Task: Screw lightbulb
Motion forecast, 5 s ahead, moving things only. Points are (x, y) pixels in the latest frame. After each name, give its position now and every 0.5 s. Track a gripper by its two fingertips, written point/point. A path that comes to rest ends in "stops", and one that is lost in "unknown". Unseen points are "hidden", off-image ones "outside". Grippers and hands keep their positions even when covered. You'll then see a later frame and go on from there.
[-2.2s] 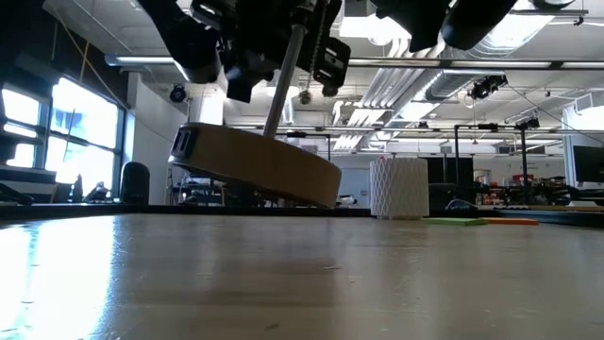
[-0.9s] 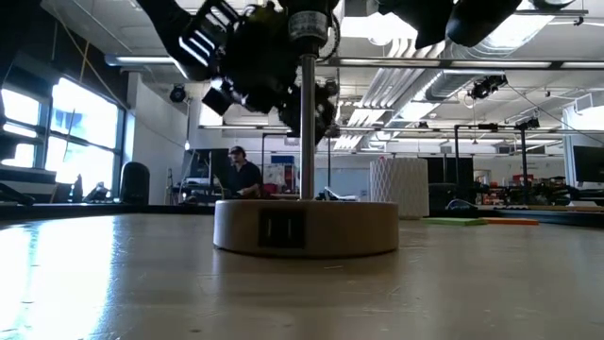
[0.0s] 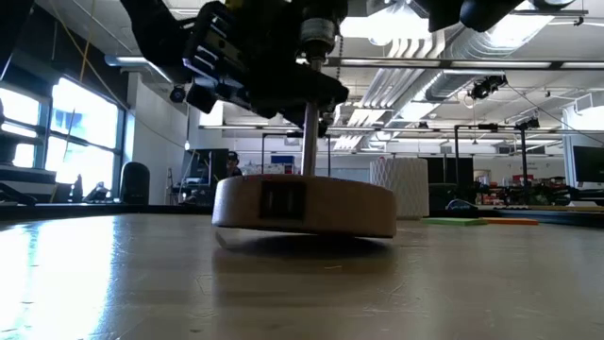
lamp with round wooden base: (309, 153) (277, 145) (303, 158) (322, 164) (324, 166) (330, 144) (314, 151) (316, 150) (318, 150) (319, 149) (323, 147)
robot's left gripper: (344, 103)/(341, 100) (323, 93)/(319, 89) (347, 105)/(344, 103) (342, 145)/(331, 137) (340, 192)/(324, 181) (347, 158)/(344, 156) (324, 164)/(322, 162) (327, 163)/(325, 162) (328, 162)/(326, 161) (330, 161)/(328, 160) (335, 155)/(333, 154)

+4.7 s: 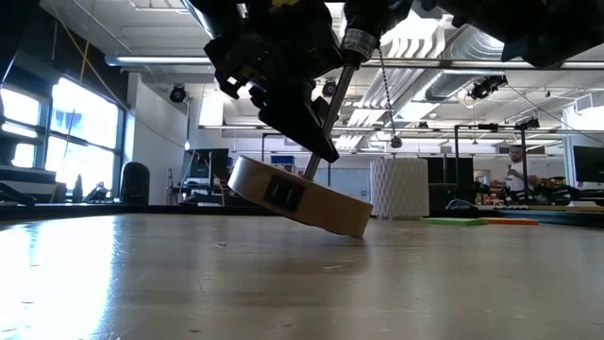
lamp with round wooden base: (320, 149) (329, 145) (335, 145) (337, 148) (342, 153) (349, 157) (350, 154) (346, 157) (344, 168) stops
white light bulb: hidden hidden hidden hidden hidden hidden (381, 3) (377, 7) (368, 9) (361, 8) (359, 8)
robot's left gripper: (332, 159)/(330, 158) (338, 154)/(336, 152) (348, 157)/(346, 155) (352, 155)/(350, 153) (357, 157)/(356, 156) (372, 159)/(372, 159) (368, 152)/(369, 152) (360, 146)/(363, 147) (358, 161)/(364, 161) (337, 144)/(337, 140) (358, 105)/(350, 92)
robot's right gripper: outside outside outside outside outside (354, 3)/(355, 18) (353, 17)/(359, 31) (353, 21)/(362, 31) (346, 35)/(355, 45) (337, 31)/(344, 42) (332, 30)/(338, 41)

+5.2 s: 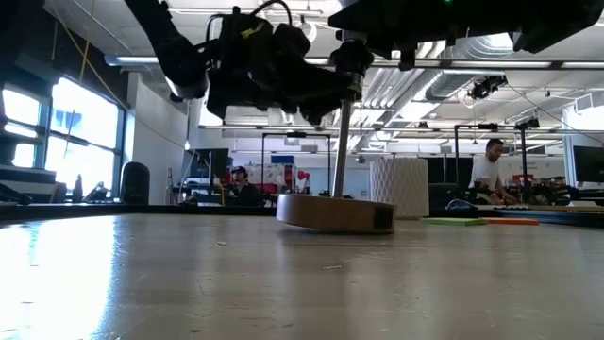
lamp with round wooden base: (340, 169) (352, 170) (361, 169) (362, 168) (351, 166) (354, 168) (371, 168) (402, 163) (399, 164) (391, 165) (380, 165)
white light bulb: (358, 8) (358, 8) (363, 7) (373, 7) (374, 8) (371, 8) (360, 8) (359, 8) (370, 8) (384, 8) (389, 8)
robot's left gripper: (362, 94)/(354, 81) (367, 85)/(360, 73) (378, 83)/(376, 74) (377, 78)/(383, 72) (367, 89)/(379, 84) (368, 98)/(372, 83) (380, 87)/(372, 69) (392, 78)/(384, 65) (400, 72)/(398, 63) (395, 75)/(403, 71) (387, 89)/(400, 82)
robot's right gripper: (331, 29)/(337, 40) (330, 28)/(336, 39) (331, 30)/(338, 40) (349, 34)/(357, 43) (349, 42)/(358, 52) (346, 39)/(355, 47) (333, 34)/(340, 44) (334, 30)/(340, 41) (338, 30)/(345, 40) (355, 33)/(364, 42) (357, 34)/(366, 42)

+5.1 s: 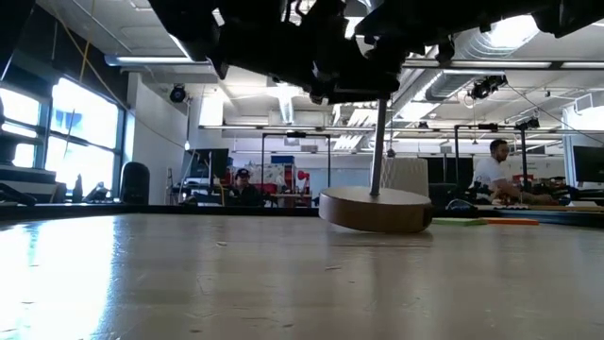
lamp with round wooden base: (378, 165) (377, 165) (375, 166) (371, 171) (369, 173) stops
white light bulb: (390, 8) (390, 8) (385, 9) (368, 14) (362, 16) stops
robot's left gripper: (386, 97)/(399, 89) (358, 125)/(363, 120) (329, 85)/(334, 77) outside (366, 2)/outside (368, 18)/(368, 2) stops
robot's right gripper: (357, 33)/(366, 40) (359, 34)/(366, 43) (353, 33)/(360, 41) (339, 52)/(346, 60) (337, 59)/(343, 67) (336, 56)/(343, 65) (352, 29)/(361, 47) (360, 13)/(367, 35) (360, 30)/(363, 40) (359, 31)/(363, 42) (354, 32)/(353, 53)

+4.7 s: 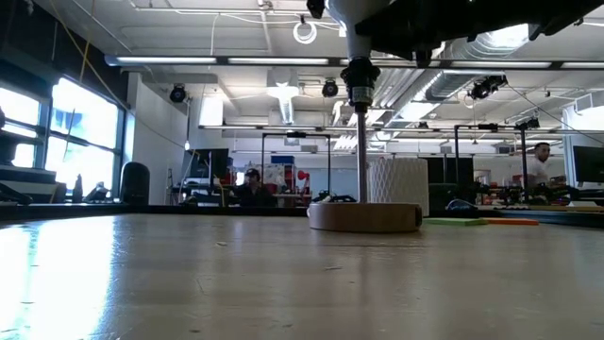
lamp with round wooden base: (363, 173) (364, 173) (364, 173) (364, 173) (372, 173) (381, 173) (382, 173) (382, 173) (382, 173) (380, 172) (373, 172)
white light bulb: (358, 16) (360, 16) (361, 16) (362, 16) (368, 15) (369, 14) (372, 14) (375, 13) (375, 13) (373, 12) (369, 9)
robot's left gripper: (367, 16)/outside (368, 15)/outside (369, 13)/outside (370, 12)/outside (371, 11)/outside (355, 13)/outside (330, 104)/(327, 97) (383, 117)/(385, 110) (398, 94)/(395, 86) (402, 94)/(401, 87) (383, 90)/(390, 86)
robot's right gripper: (357, 31)/(360, 43) (354, 27)/(351, 48) (357, 27)/(348, 45) (358, 16)/(335, 42) (367, 19)/(346, 37) (357, 33)/(344, 45) (363, 41)/(354, 52) (352, 52)/(348, 62) (352, 50)/(348, 61) (351, 54)/(347, 64) (342, 56)/(345, 65)

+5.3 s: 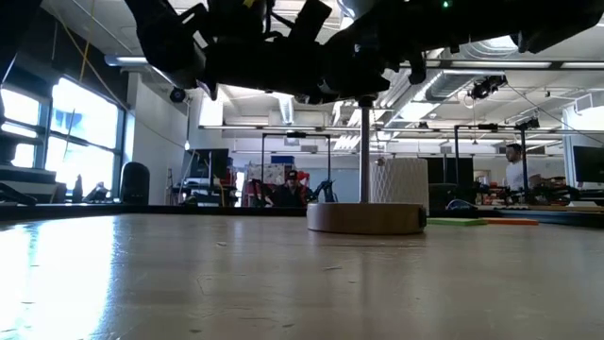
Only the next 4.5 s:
lamp with round wooden base: (365, 171) (363, 171) (363, 171) (363, 171) (366, 171) (366, 171) (361, 171) (361, 171) (375, 170) (378, 170)
robot's left gripper: (374, 91)/(386, 89) (353, 111)/(370, 113) (365, 104)/(362, 89) (375, 85)/(364, 69) (377, 92)/(377, 81) (358, 97)/(370, 91) (351, 99)/(370, 93) (341, 108)/(358, 105) (339, 110)/(356, 109) (339, 114)/(355, 113)
robot's right gripper: (338, 63)/(346, 72) (330, 65)/(339, 73) (327, 63)/(335, 70) (323, 53)/(329, 61) (334, 63)/(342, 70) (335, 70)/(343, 78) (332, 69)/(341, 77) (329, 56)/(342, 69) (357, 37)/(363, 55) (359, 41)/(363, 55)

